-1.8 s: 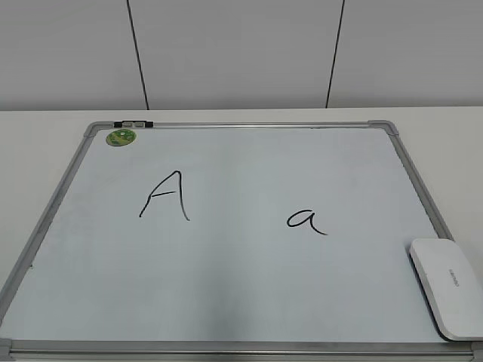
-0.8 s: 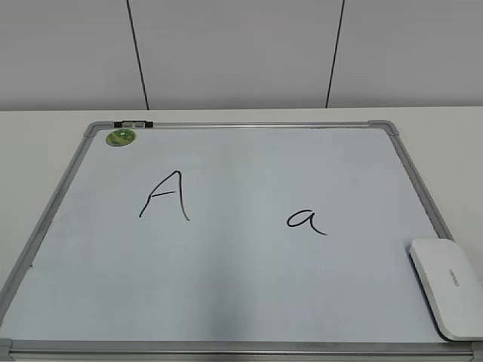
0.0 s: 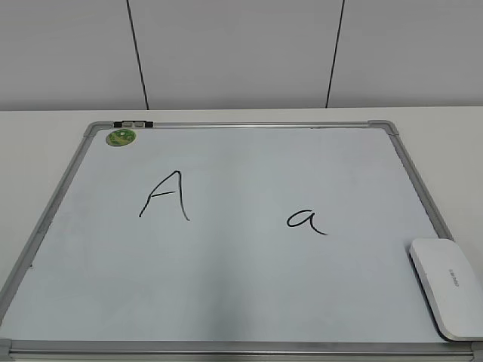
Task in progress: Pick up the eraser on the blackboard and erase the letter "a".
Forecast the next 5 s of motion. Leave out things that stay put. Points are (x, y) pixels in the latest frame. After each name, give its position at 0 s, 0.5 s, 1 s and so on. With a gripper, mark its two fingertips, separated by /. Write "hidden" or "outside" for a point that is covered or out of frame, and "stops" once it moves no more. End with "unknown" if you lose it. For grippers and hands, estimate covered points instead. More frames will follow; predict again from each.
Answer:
left gripper: outside outside outside outside (17, 183)/(57, 181) (26, 201)/(55, 198) (34, 208)/(55, 203) (41, 210)/(58, 205) (43, 209)/(57, 205) stops

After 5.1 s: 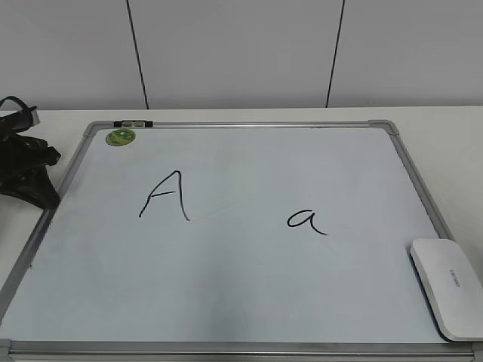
white eraser: (451, 288) (451, 288) (451, 288) (452, 288) (452, 288) (453, 288) (457, 272) (416, 227) (367, 209) (351, 212) (299, 222)
right gripper: outside (480, 275)/(481, 271) (443, 278)/(481, 275) (436, 283)/(481, 279) (429, 288)/(481, 284) (426, 292)/(481, 287) (429, 276)/(481, 271) (389, 230)/(444, 220) (344, 213)/(392, 199) (331, 218)/(374, 203) (280, 230)/(320, 208)

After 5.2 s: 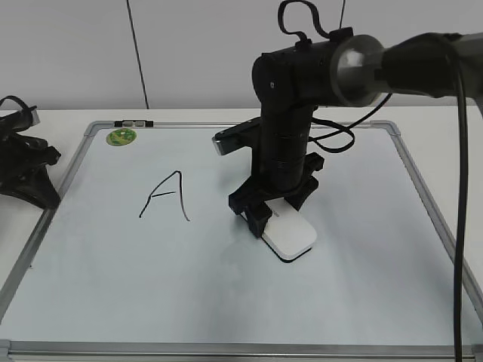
white eraser: (277, 226) (279, 224) (319, 195) (360, 166) (383, 172) (402, 186) (417, 197) (417, 195) (416, 196) (414, 200) (414, 200)
right gripper: (257, 235)/(297, 210) (260, 233)/(300, 208) (299, 201)/(342, 182) (338, 170)/(384, 155) (361, 175)/(408, 164) (380, 189)/(428, 181) (395, 199)/(443, 194) (395, 196)/(442, 192) (393, 197)/(442, 193) (390, 201)/(440, 197) (395, 192)/(442, 190)

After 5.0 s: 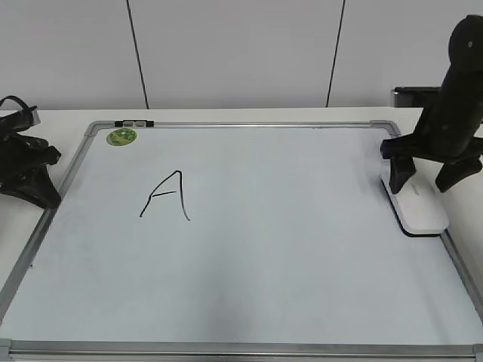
left gripper: (45, 208)/(57, 205) (43, 208)/(57, 204) (24, 162)/(54, 157) (0, 81)/(29, 79) (0, 39)/(5, 36) outside outside outside outside outside outside
right gripper: (395, 192)/(442, 190) (402, 164)/(451, 162) (407, 155)/(457, 153) (431, 109)/(477, 107) (473, 84)/(481, 82) outside outside outside outside outside outside

